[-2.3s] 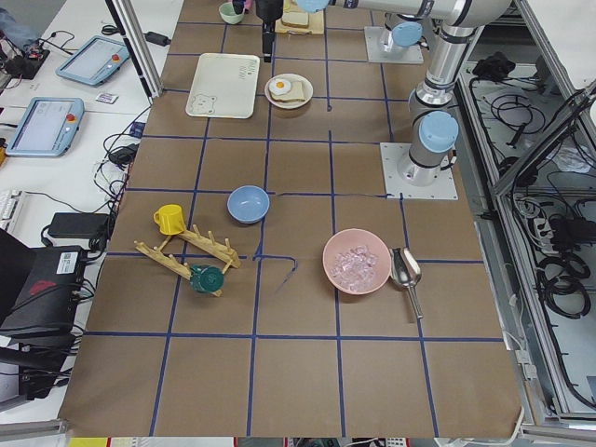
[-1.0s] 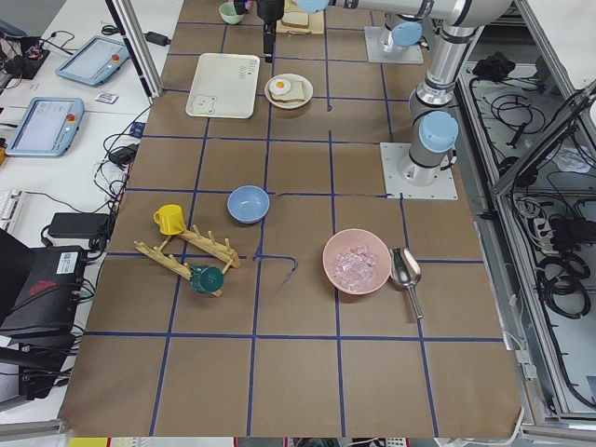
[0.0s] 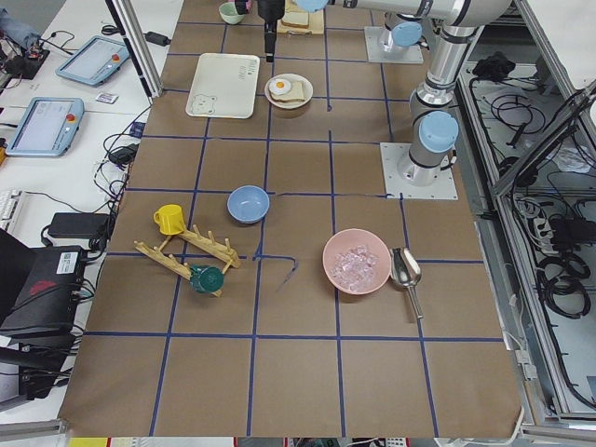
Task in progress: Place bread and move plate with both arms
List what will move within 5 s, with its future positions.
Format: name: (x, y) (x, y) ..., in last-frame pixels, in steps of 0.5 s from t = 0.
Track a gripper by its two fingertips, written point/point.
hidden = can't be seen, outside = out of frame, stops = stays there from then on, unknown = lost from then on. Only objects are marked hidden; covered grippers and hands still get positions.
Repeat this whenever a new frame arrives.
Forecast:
robot's right gripper: outside outside outside outside outside (289, 12)/(293, 3) (288, 19)/(292, 12) (287, 24)/(291, 18) (288, 24)/(290, 20) (290, 22)/(291, 21) (290, 14)/(290, 14)

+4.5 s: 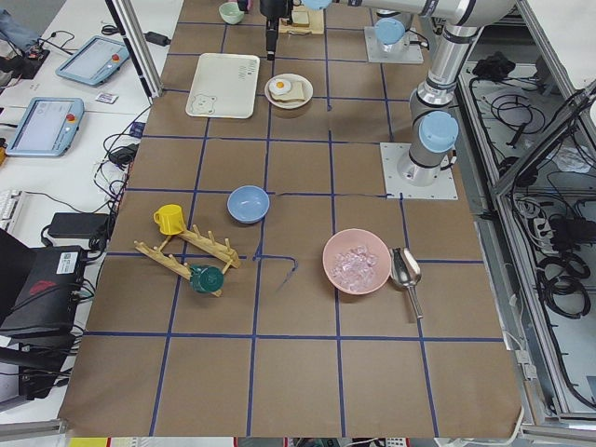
plain bread slice: (295, 19) (295, 13) (294, 7) (293, 8) (292, 30) (290, 52) (290, 67) (291, 74) (291, 79) (289, 82) (288, 85)
robot's right gripper: (290, 22)/(291, 21) (290, 13)/(290, 13) (287, 1)/(287, 1) outside (279, 23)/(280, 23) (282, 48)/(282, 47) (282, 63)/(282, 63) (282, 71)/(282, 70) (284, 79)/(286, 77) (283, 78)/(286, 75) (268, 43)/(275, 31)

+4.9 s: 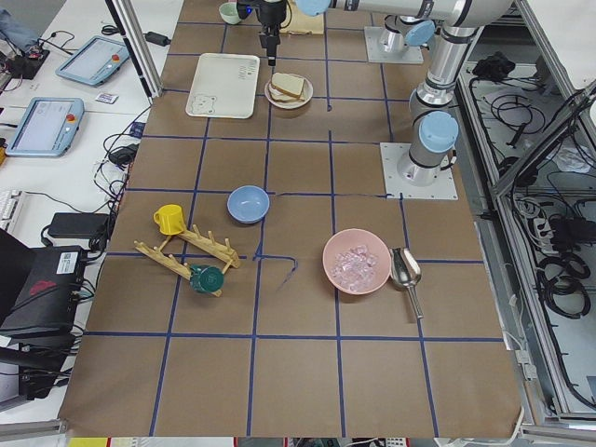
round cream plate: (289, 90) (289, 90) (289, 90) (289, 90) (289, 90) (286, 87) (281, 81) (261, 75) (241, 69) (229, 68) (226, 73)
bread slice with fried egg: (287, 90) (287, 90) (287, 90) (287, 90) (287, 90) (285, 87) (279, 81) hidden hidden hidden hidden
robot's left gripper: (272, 70)/(272, 52) (277, 90)/(276, 71) (287, 106)/(284, 89) (293, 111)/(288, 95) (293, 111)/(290, 103) (292, 103)/(291, 102) (285, 95)/(285, 94) (267, 88)/(267, 87) (240, 84)/(240, 83) (227, 92)/(227, 91) (227, 95)/(227, 94)
robot's right gripper: (269, 48)/(276, 37) (268, 11)/outside outside outside outside outside stops

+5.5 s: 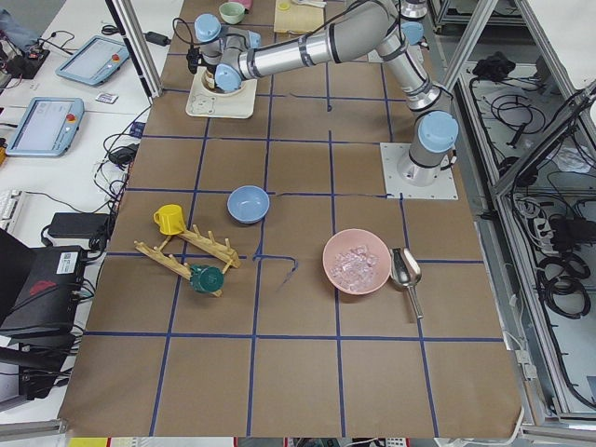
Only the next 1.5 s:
robot's left gripper: (222, 91)/(222, 79) (233, 72)/(236, 54) (268, 62)/(272, 44) (267, 69)/(269, 50)

